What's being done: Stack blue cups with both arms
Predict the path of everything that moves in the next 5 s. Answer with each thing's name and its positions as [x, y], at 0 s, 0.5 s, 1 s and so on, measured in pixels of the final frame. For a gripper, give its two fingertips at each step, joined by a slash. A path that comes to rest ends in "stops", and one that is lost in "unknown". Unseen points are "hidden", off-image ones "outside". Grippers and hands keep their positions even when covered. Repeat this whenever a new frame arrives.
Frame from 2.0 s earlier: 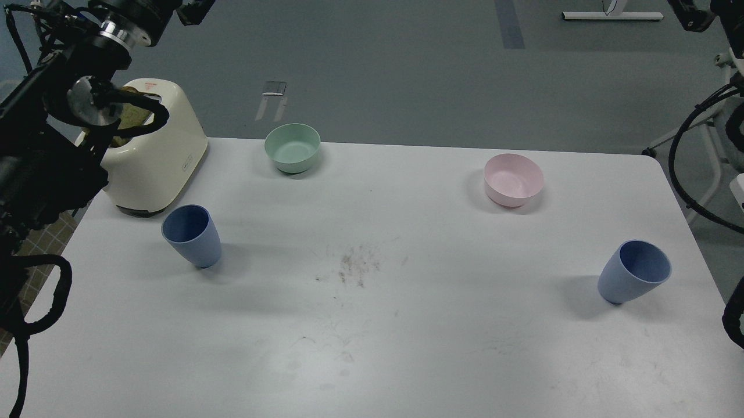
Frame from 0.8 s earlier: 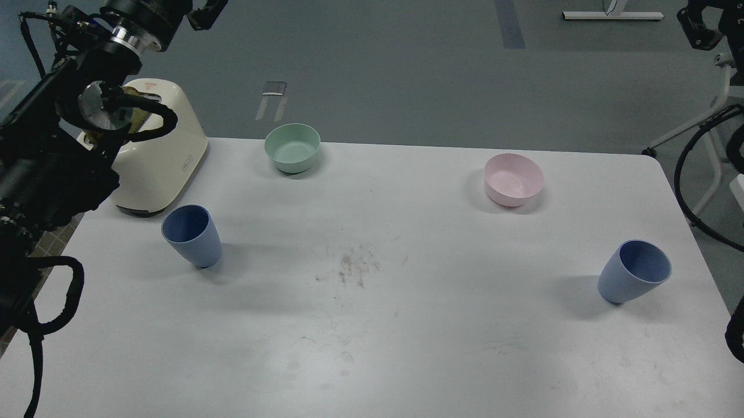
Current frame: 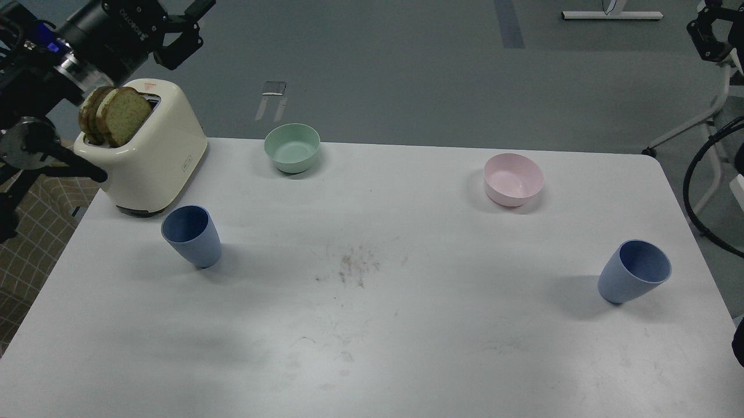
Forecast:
blue cup: [193, 236] [193, 236] [193, 236] [193, 236] [204, 228] [255, 189] [339, 221] [372, 247] [373, 254] stops
robot's left gripper: outside [175, 52]/[171, 82] [178, 191]/[150, 182] [178, 219]/[152, 212] [175, 220]/[175, 220] [216, 177]/[216, 177] [356, 207]/[356, 207] [368, 231]/[368, 231] [383, 242]/[362, 209] [358, 118]/[328, 110] outside
robot's right gripper: outside outside outside/[719, 11] outside/[723, 11] outside/[723, 12] outside outside outside outside outside outside

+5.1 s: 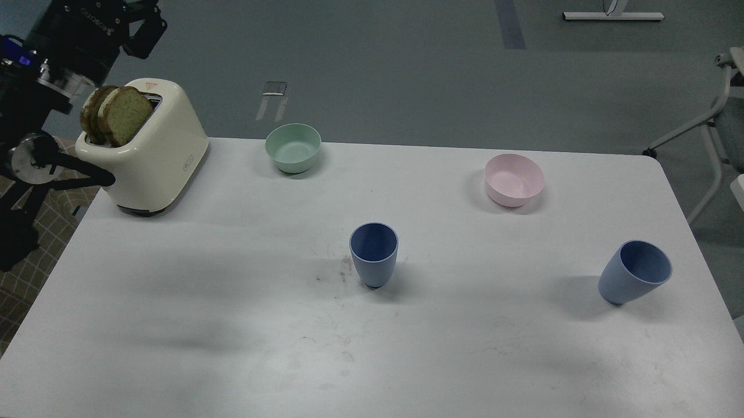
blue cup: [634, 272] [634, 272] [634, 272] [632, 271] [629, 270] [624, 228] [571, 131] [401, 118] [384, 185] [382, 215] [378, 233]
robot's left gripper: outside outside/[141, 28] outside/[154, 23] outside/[164, 34] outside/[166, 27] outside/[166, 24] outside/[170, 22] outside/[174, 22] outside/[174, 21] stops
robot's right gripper: outside [682, 170]/[727, 181] [649, 244]/[688, 248] [657, 249]/[665, 250] [652, 254]/[658, 255] [648, 257]/[648, 257] [668, 52]/[668, 52] [424, 90]/[424, 90] [398, 161]/[398, 161] [392, 193]/[392, 193] [381, 207]/[398, 194]

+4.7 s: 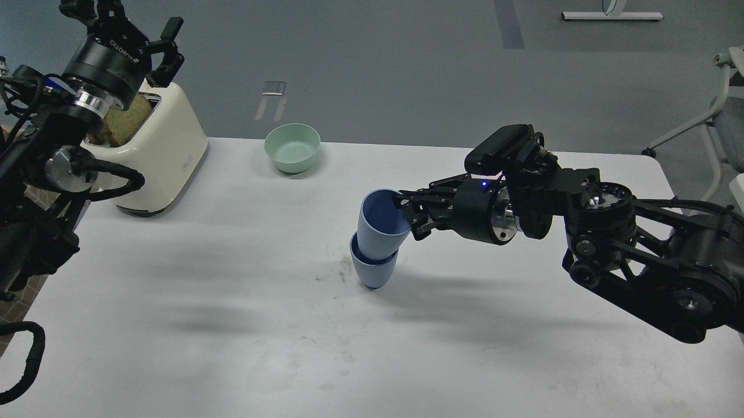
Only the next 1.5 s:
blue cup: [381, 225] [376, 240] stops
robot's left gripper: outside/[175, 16] outside/[175, 17] outside/[172, 12] outside
robot's right gripper: [391, 202]/[397, 197] [373, 201]/[402, 181] outside outside

